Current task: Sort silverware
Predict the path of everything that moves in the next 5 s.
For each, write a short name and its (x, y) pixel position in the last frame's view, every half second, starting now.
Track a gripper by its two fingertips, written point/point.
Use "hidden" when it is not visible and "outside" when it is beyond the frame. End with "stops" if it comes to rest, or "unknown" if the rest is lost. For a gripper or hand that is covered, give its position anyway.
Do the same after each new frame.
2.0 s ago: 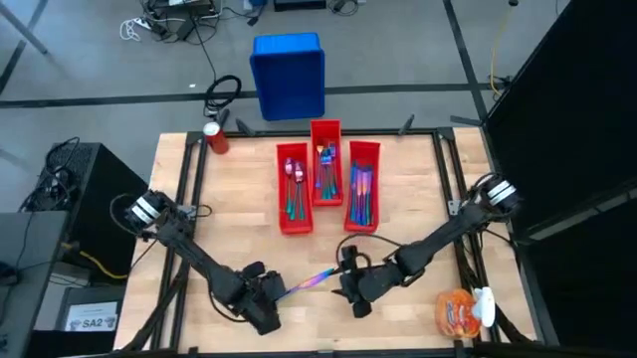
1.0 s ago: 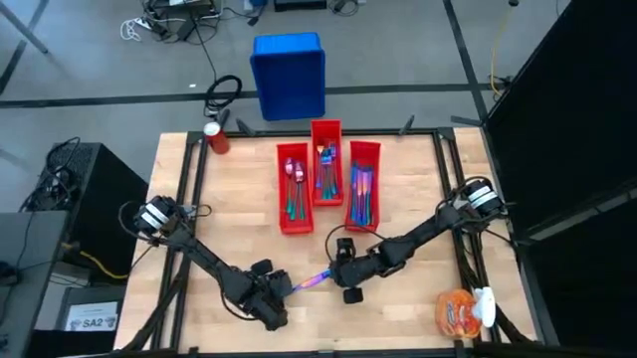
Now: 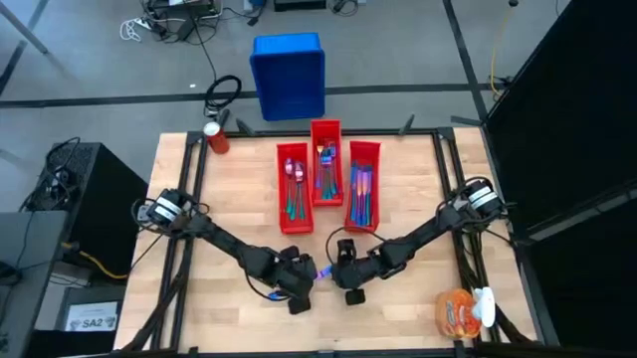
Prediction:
iridescent table knife: (304, 282) (308, 293) (308, 293) (311, 292) (311, 292) (311, 291) (311, 290) (312, 290) (313, 290) (315, 290) (324, 290)
left gripper: (309, 282)/(306, 259) (313, 288)/(312, 268) (317, 279)/(316, 258) (323, 280)/(321, 259) stops
right gripper: (329, 271)/(330, 266) (334, 286)/(335, 281) (334, 285)/(335, 280) (331, 276)/(331, 271) (336, 285)/(340, 275) (333, 284)/(336, 273) (329, 282)/(332, 271) (326, 282)/(329, 274) stops

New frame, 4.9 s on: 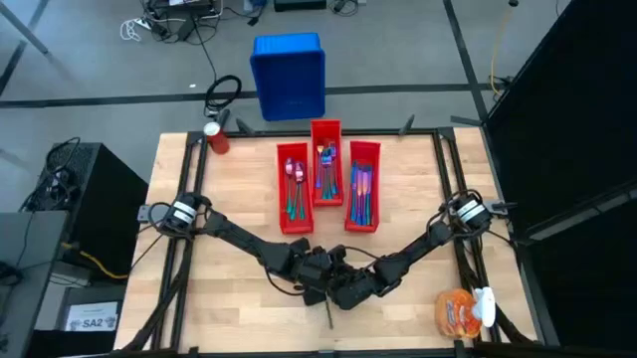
iridescent table knife: (324, 290) (324, 290) (324, 290) (325, 291) (326, 293) (327, 294) (329, 295) (329, 295) (321, 292) (313, 288) (308, 285)

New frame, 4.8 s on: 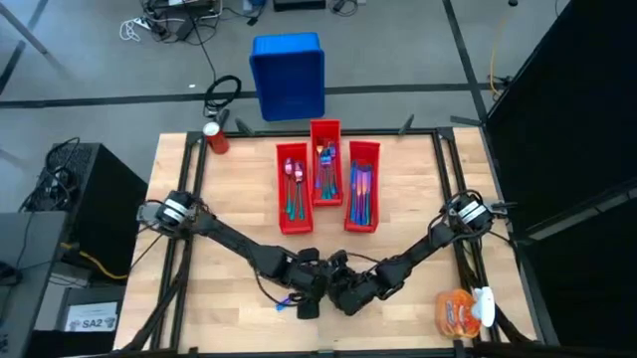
iridescent table knife: (308, 285) (308, 285) (308, 285) (308, 285) (308, 285) (313, 287) (318, 289) stops
left gripper: (316, 287)/(316, 266) (316, 284)/(314, 263) (316, 281)/(313, 260) (316, 278)/(312, 257) (315, 277)/(310, 256) stops

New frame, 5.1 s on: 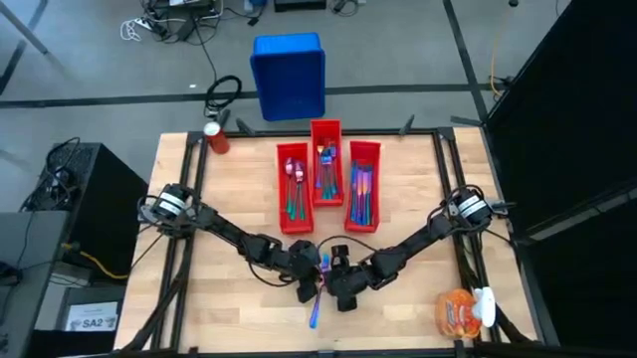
right gripper: (323, 276)/(325, 271) (322, 279)/(325, 274) (326, 279)/(329, 274) (324, 278)/(327, 273) (322, 277)/(325, 272) (320, 276)/(323, 271) (319, 274)/(322, 269) (317, 268)/(320, 264) (326, 279)/(329, 274) (333, 289)/(336, 284) (327, 283)/(330, 278)

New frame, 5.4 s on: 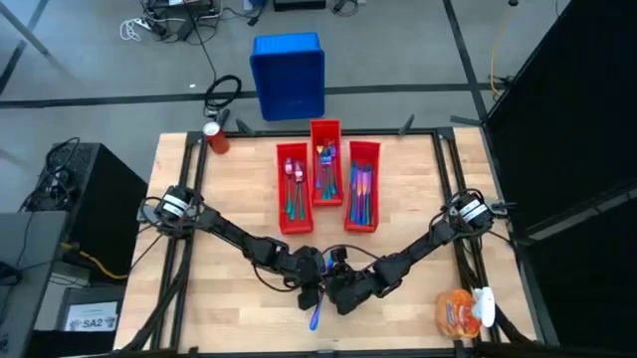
iridescent table knife: (322, 292) (324, 291) (326, 289) (329, 288) (331, 288) (323, 290) (316, 290) (307, 289) (298, 287) (298, 287) (302, 285)
left gripper: (317, 277)/(313, 259) (317, 277)/(313, 259) (317, 277)/(313, 259) (317, 277)/(313, 259) (319, 276)/(314, 257) (320, 275)/(315, 257) (320, 275)/(315, 257) (317, 273)/(311, 254) (313, 270)/(305, 251) (306, 276)/(298, 255) (301, 284)/(294, 262)

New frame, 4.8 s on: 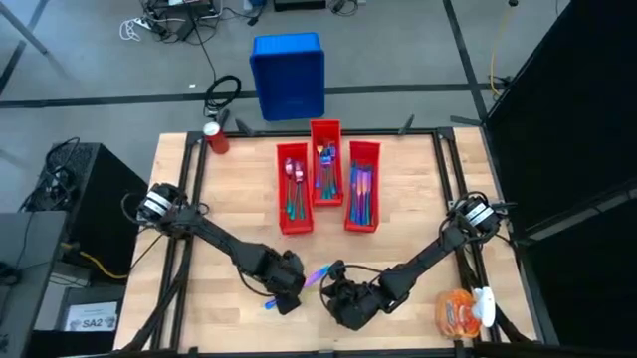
iridescent table knife: (298, 286) (310, 283) (322, 280) (326, 277) (327, 274) (329, 271) (329, 271) (330, 274) (333, 291) (340, 307) (340, 307)
left gripper: (298, 283)/(291, 262) (305, 284)/(299, 262) (312, 284)/(307, 262) (319, 276)/(314, 254) (326, 266)/(321, 245) (333, 256)/(328, 236) (334, 258)/(330, 236) (333, 265)/(330, 243) (331, 278)/(330, 256) (331, 284)/(330, 263) (331, 288)/(330, 267)
right gripper: (321, 291)/(324, 286) (322, 291)/(325, 286) (323, 291)/(326, 286) (329, 287)/(332, 282) (336, 281)/(339, 276) (343, 275)/(346, 270) (344, 273)/(347, 268) (345, 275)/(348, 270) (347, 280)/(350, 275) (348, 284)/(351, 279) (349, 296)/(352, 290)

